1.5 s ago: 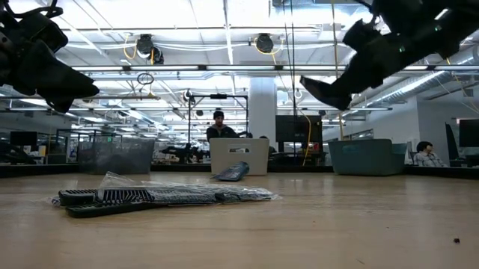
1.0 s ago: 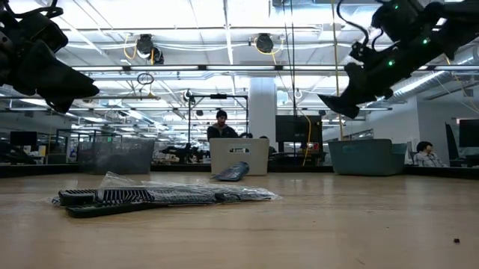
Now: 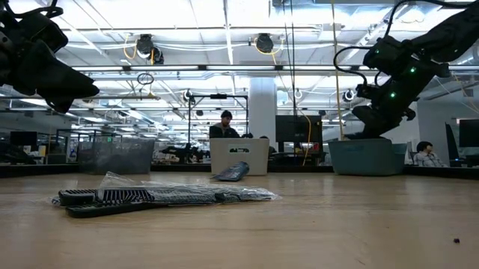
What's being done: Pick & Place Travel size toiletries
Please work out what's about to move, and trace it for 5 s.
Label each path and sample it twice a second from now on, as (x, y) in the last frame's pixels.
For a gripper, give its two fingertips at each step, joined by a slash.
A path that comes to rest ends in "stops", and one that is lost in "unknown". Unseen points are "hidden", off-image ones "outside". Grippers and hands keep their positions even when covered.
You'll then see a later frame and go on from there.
dark blue toiletry tube: (232, 172) (232, 172) (232, 172) (232, 172) (232, 172) (232, 172) (232, 172) (232, 173) (234, 172) (230, 142) (220, 80)
robot's left gripper: (100, 90)/(94, 83) (100, 90)/(94, 83) (107, 91)/(105, 84) (136, 103)/(137, 96) (198, 125)/(202, 122) (231, 152)/(241, 151) (216, 163)/(241, 164) (224, 179)/(248, 180) (225, 188)/(237, 191) (233, 148)/(234, 148) (228, 62)/(229, 61)
robot's right gripper: (364, 146)/(367, 146) (362, 146)/(368, 145) (332, 93)/(333, 97) (334, 40)/(328, 46) (346, 39)/(338, 44) (349, 40)/(341, 45) (349, 39)/(341, 44) (348, 36)/(341, 41) (348, 36)/(341, 41) (348, 37)/(340, 42) (345, 40)/(338, 46)

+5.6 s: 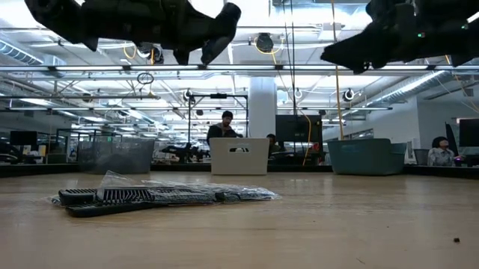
dark blue toiletry tube: (221, 34) (222, 37) (264, 42) (269, 43) (273, 45) (278, 46) (278, 46) (278, 49) (282, 57) (306, 60) (329, 61)
robot's left gripper: (232, 29)/(232, 28) (233, 33)/(233, 33) (274, 40)/(274, 40) (288, 42)/(288, 42) (288, 41)/(288, 40) (288, 43)/(288, 42) (288, 44)/(289, 39) (280, 49)/(284, 26) (235, 45)/(241, 24) (222, 49)/(225, 31) (207, 42)/(206, 22)
robot's right gripper: (322, 61)/(320, 65) (298, 60)/(297, 69) (283, 43)/(281, 55) (287, 28)/(281, 43) (285, 34)/(281, 47) (276, 38)/(274, 47) (276, 39)/(274, 45) (276, 41)/(274, 47) (279, 50)/(278, 55) (300, 52)/(299, 57) (325, 56)/(323, 60)

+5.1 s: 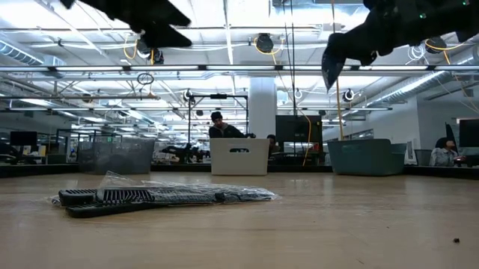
dark blue toiletry tube: (333, 61) (343, 77) (352, 92) (362, 108) (364, 126) (366, 139) (366, 145) hidden hidden hidden hidden
robot's left gripper: (194, 43)/(192, 24) (151, 52)/(140, 31) (148, 56)/(137, 33) (148, 57)/(137, 33) (148, 57)/(137, 34) (147, 60)/(136, 37) (147, 60)/(137, 37) (145, 71)/(138, 44) (145, 74)/(139, 47) (146, 101)/(142, 75) (176, 71)/(165, 41)
robot's right gripper: (329, 55)/(327, 60) (344, 78)/(343, 81) (351, 93)/(354, 94) (356, 104)/(362, 106) (357, 120)/(363, 122) (359, 135)/(365, 136) (356, 135)/(368, 137) (336, 90)/(341, 97) (339, 37)/(330, 51) outside/(364, 6) (394, 14)/(372, 30)

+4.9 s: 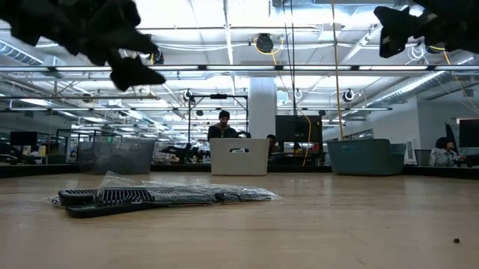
black comb in clear wrapper: (184, 194) (184, 194) (184, 194) (185, 193) (187, 191) (189, 188) (189, 187) (189, 186) (189, 186) (188, 185) (185, 183)
black plastic comb: (142, 205) (142, 205) (142, 205) (144, 204) (150, 201) (155, 198) (154, 198) (151, 198) (151, 198) (154, 197) (161, 194)
black plastic comb: (123, 195) (123, 195) (123, 195) (125, 194) (129, 191) (132, 187) (136, 187) (141, 186) stops
flat plastic-wrapped toiletry: (123, 200) (123, 200) (123, 200) (124, 198) (126, 195) (128, 193) stops
robot's left gripper: (169, 79)/(159, 50) (199, 66)/(188, 30) (206, 133)/(203, 106) (203, 191)/(208, 198) (185, 195)/(189, 210) (195, 199)/(198, 204) (206, 178)/(208, 180) (228, 142)/(228, 142) (197, 154)/(209, 152) (181, 186)/(200, 200) (182, 200)/(186, 205)
robot's right gripper: (399, 3)/(373, 21) (394, 28)/(374, 42) (387, 36)/(370, 48) stops

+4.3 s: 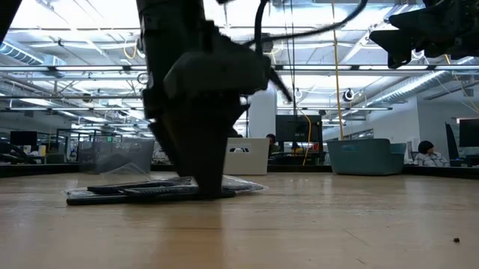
black comb in clear wrapper: (189, 186) (186, 184) (183, 181) (183, 176) (191, 159) (203, 139) (219, 114) (235, 89) (240, 83) (241, 108) (242, 132)
black plastic comb: (151, 198) (158, 195) (165, 192) (188, 198) (274, 241) (326, 267) stops
robot's left gripper: (191, 182)/(210, 195) (179, 196)/(191, 206) (183, 201)/(187, 204) (192, 173)/(192, 173) (191, 170)/(191, 170) (207, 123)/(207, 123) (224, 88)/(224, 88) (242, 72)/(242, 72) (245, 79)/(245, 79) (244, 102)/(244, 102) (242, 131)/(242, 131)

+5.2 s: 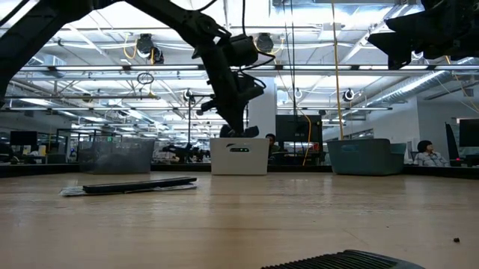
black plastic comb: (326, 267) (326, 267) (326, 267) (326, 267) (326, 267) (326, 267) (328, 267) (342, 266) (210, 239) (201, 195) (213, 188)
robot's left gripper: (241, 133)/(241, 133) (238, 133)/(242, 132) (246, 100)/(252, 96) outside (159, 63)/(99, 39) (132, 84)/(128, 83) (158, 260)/(157, 260) outside outside (180, 210)/(180, 210) (211, 113)/(211, 113)

